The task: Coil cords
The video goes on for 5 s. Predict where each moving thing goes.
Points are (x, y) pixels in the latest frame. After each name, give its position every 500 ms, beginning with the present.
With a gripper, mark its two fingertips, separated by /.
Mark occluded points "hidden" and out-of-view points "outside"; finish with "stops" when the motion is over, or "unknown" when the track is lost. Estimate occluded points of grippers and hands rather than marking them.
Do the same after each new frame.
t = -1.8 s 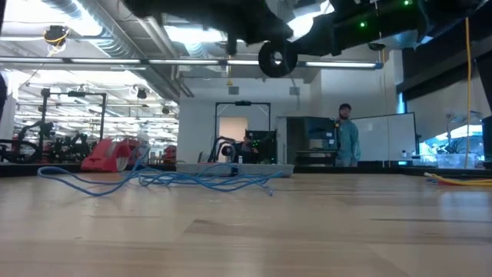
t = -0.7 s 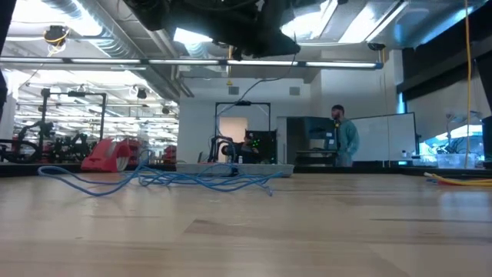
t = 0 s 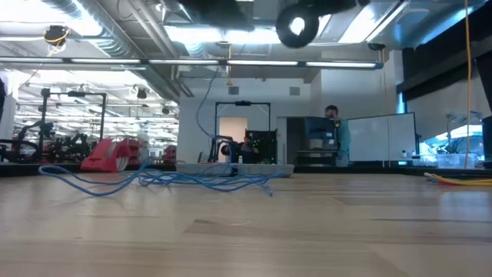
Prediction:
blue cable: (168, 166) (171, 168) (174, 168) (177, 168) (177, 169) (178, 169) (186, 162) (196, 164) (200, 164) (204, 164) (206, 167)
black spool: (298, 26) (269, 61) (263, 24) (275, 0) hidden hidden (279, 24) (273, 22) hidden hidden hidden
robot's left gripper: (252, 28)/(252, 28) (274, 25)/(274, 25) (283, 37)/(284, 37) (283, 41)/(283, 41) (283, 51)/(283, 51) (245, 50)/(245, 50) outside (278, 19)/(279, 19) (285, 31)/(285, 31) (286, 57)/(286, 57) (251, 58)/(251, 58)
robot's right gripper: (302, 22)/(302, 22) (276, 55)/(277, 54) (273, 16)/(273, 16) outside outside outside (285, 22)/(285, 22) (265, 18)/(265, 18) outside outside outside

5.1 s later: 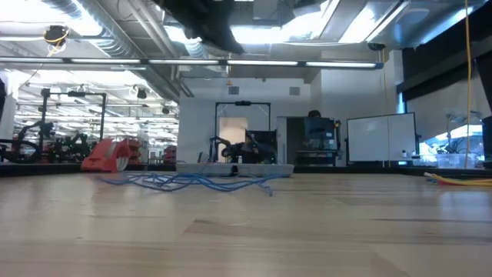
blue cable: (205, 168) (206, 154) (210, 155) (214, 156) (231, 172) (238, 166) (237, 166) (237, 166) (237, 166) (228, 172) (214, 165)
black spool: hidden (274, 37) hidden hidden hidden hidden hidden hidden hidden hidden (294, 0)
robot's left gripper: (240, 50)/(240, 50) (237, 3)/(237, 3) (274, 26)/(274, 26) (282, 33)/(282, 33) (283, 65)/(283, 65) (291, 23)/(295, 18) (305, 44)/(311, 38) (309, 43)/(315, 38) (312, 44)/(312, 44) (269, 62)/(269, 62) (227, 22)/(227, 22)
robot's right gripper: outside (278, 31)/(278, 31) (263, 16)/(263, 16) outside outside outside outside outside outside outside outside

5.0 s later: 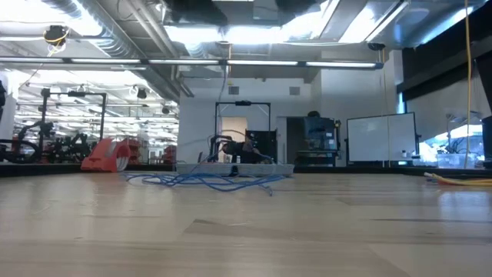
blue cable: (214, 165) (216, 162) (224, 165) (224, 165) (230, 162) (219, 158) (218, 157) (222, 157) (226, 158) (225, 161) (220, 166)
black spool: (294, 0) (272, 38) (274, 8) hidden hidden (292, 0) hidden hidden hidden hidden hidden
robot's left gripper: (227, 22)/(227, 22) (251, 2)/(251, 2) (285, 27)/(286, 27) (283, 40)/(283, 40) (283, 55)/(283, 55) (247, 47)/(247, 47) (241, 7)/(242, 7) (266, 4)/(266, 4) (281, 31)/(281, 31) (282, 38)/(282, 37) (282, 39)/(282, 39)
robot's right gripper: outside (278, 31)/(278, 31) (265, 13)/(265, 13) outside outside outside (288, 15)/(288, 15) (271, 26)/(272, 26) outside outside outside

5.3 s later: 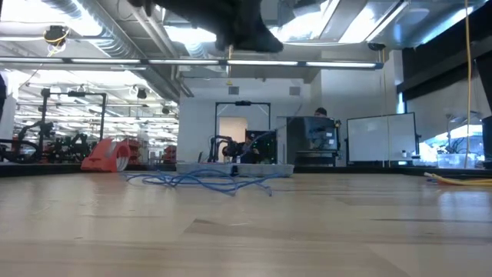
blue cable: (217, 169) (214, 167) (213, 168) (205, 170) (194, 168) stops
black spool: hidden hidden hidden hidden (281, 6) (264, 29) (252, 33) hidden hidden hidden hidden
robot's left gripper: (278, 48)/(282, 47) (278, 43)/(283, 41) (280, 36)/(281, 35) (253, 47)/(253, 47) (219, 4)/(219, 4) outside outside (278, 16)/(278, 15) (279, 16)/(279, 15) (276, 24)/(277, 24) (263, 38)/(263, 38)
robot's right gripper: outside outside outside outside outside (270, 33)/(270, 33) (258, 20)/(258, 20) outside outside outside outside

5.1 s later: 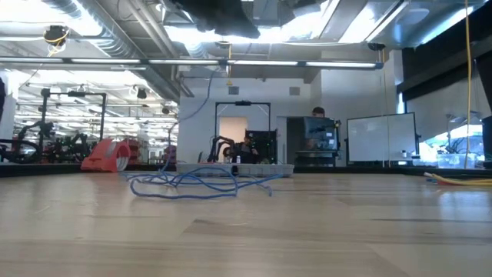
blue cable: (192, 168) (191, 164) (189, 163) (188, 163) (191, 167) (195, 166) (197, 164) (204, 166) (212, 169) (217, 168) (220, 167)
black spool: hidden (275, 18) (276, 20) (278, 23) (257, 33) hidden hidden hidden hidden hidden hidden
robot's left gripper: (257, 36)/(257, 36) outside (228, 26)/(228, 25) (236, 3)/(237, 3) outside (272, 24)/(272, 24) (270, 32)/(270, 32) (267, 41)/(267, 41) (249, 44)/(249, 44) (240, 13)/(240, 13) outside
robot's right gripper: outside (292, 2)/(292, 2) outside (285, 20)/(285, 20) (262, 30)/(262, 30) outside outside outside outside (293, 11)/(293, 11) (267, 29)/(267, 29)

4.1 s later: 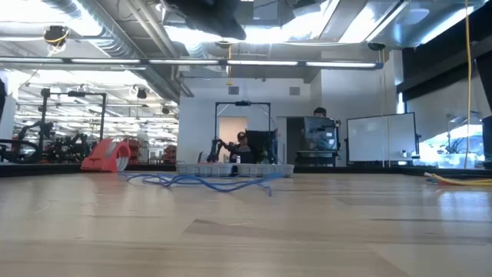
blue cable: (214, 169) (217, 168) (221, 167) (223, 165) (221, 164) (217, 162) (213, 160) (215, 159) (218, 160) (220, 161) (216, 159)
black spool: hidden hidden hidden hidden hidden hidden (284, 0) (270, 22) hidden hidden hidden
robot's left gripper: (244, 38)/(244, 38) (242, 8)/(243, 8) (265, 7)/(265, 6) (271, 24)/(271, 23) (271, 28)/(271, 27) (261, 42)/(261, 42) (228, 11)/(228, 11) outside (275, 10)/(276, 10) (276, 18)/(276, 17) (275, 26)/(275, 25)
robot's right gripper: outside (291, 21)/(291, 20) (262, 24)/(262, 24) outside outside outside outside (279, 24)/(279, 24) outside outside outside

